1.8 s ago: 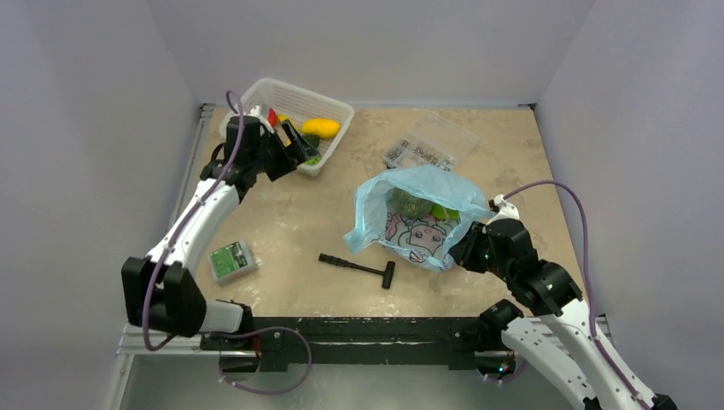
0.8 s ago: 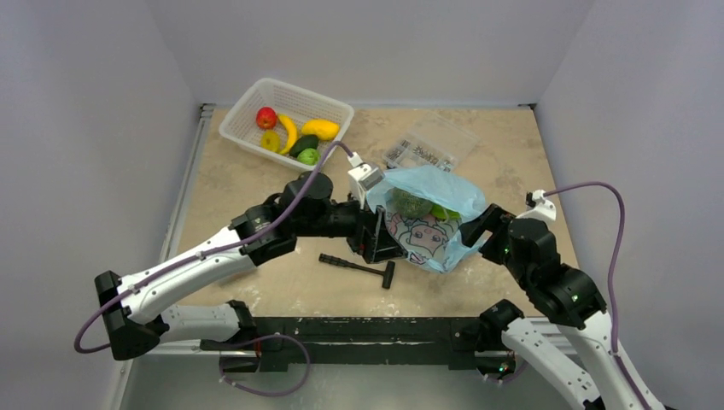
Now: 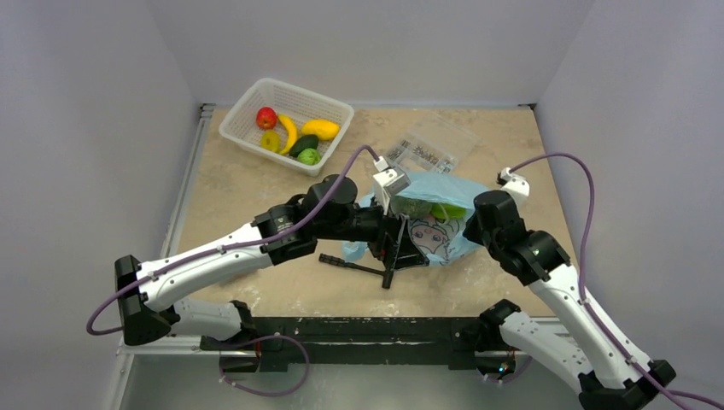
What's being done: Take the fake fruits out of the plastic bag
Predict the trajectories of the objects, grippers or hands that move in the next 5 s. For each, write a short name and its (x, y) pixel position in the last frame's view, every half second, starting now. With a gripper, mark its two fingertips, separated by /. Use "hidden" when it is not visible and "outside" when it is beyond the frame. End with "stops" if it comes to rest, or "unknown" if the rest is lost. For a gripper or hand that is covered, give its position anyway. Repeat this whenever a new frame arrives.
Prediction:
round green melon: (412, 202) hidden hidden (405, 212) (405, 212) hidden hidden hidden (411, 208) (411, 235) (406, 238)
robot's left gripper: (414, 241)/(429, 260) (432, 251)/(447, 266) (429, 245)/(446, 258) (417, 244)/(436, 256) (422, 244)/(445, 248) (420, 234)/(442, 230) (431, 218)/(433, 218) (419, 217)/(419, 217) (413, 225)/(413, 225) (415, 244)/(416, 244) (392, 265)/(392, 265)
robot's right gripper: (469, 221)/(469, 221) (461, 252)/(461, 252) (464, 257)/(464, 257) (463, 250)/(463, 250) stops

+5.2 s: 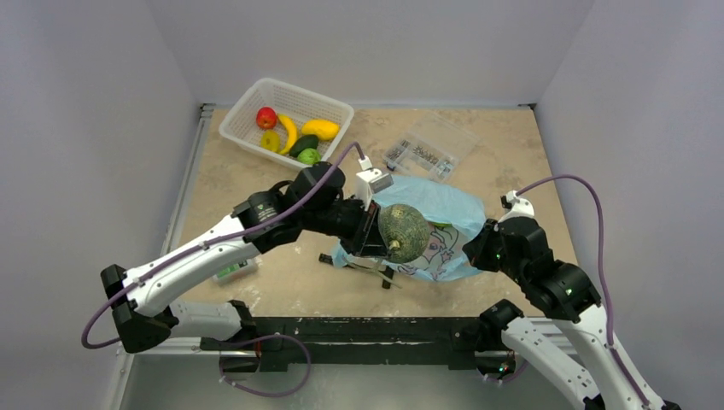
round green melon: (403, 232) (329, 155) (299, 127) (286, 108) (278, 121) stops
small round yellow fruit: (270, 140) hidden hidden (270, 140) (264, 140) hidden (255, 138) stops
robot's left gripper: (390, 253)/(391, 254) (336, 172)/(337, 172) (311, 149)/(312, 149) (295, 107)/(295, 107) (276, 132)/(292, 113) (288, 146)/(306, 128) (353, 210)/(370, 217) (410, 246)/(426, 265) (422, 233)/(438, 246) (427, 228)/(442, 236) (417, 221)/(441, 228)

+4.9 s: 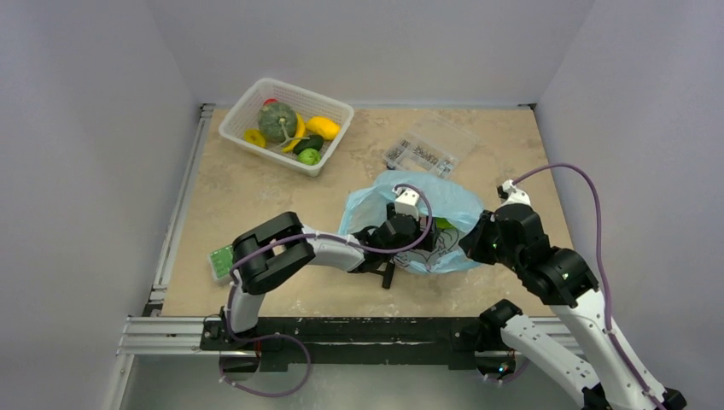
green star fruit: (441, 222) (451, 229) (450, 233) hidden (415, 212) (425, 231) (424, 252) (376, 202) (324, 165) (311, 137) (317, 127)
robot's left gripper: (415, 225)/(439, 232) (431, 222)/(456, 215) (441, 233)/(457, 217) (447, 218)/(453, 212) (417, 205)/(425, 203) (413, 224)/(421, 226) (423, 250)/(427, 256) (376, 202)/(382, 212) (299, 172)/(310, 169) (300, 129)/(308, 122) (296, 132)/(316, 113)
robot's right gripper: (461, 242)/(461, 242) (459, 243)/(459, 243) (461, 243)/(461, 243) (464, 247)/(464, 247) (469, 255)/(469, 255) (465, 254)/(465, 254) (462, 246)/(462, 246) stops

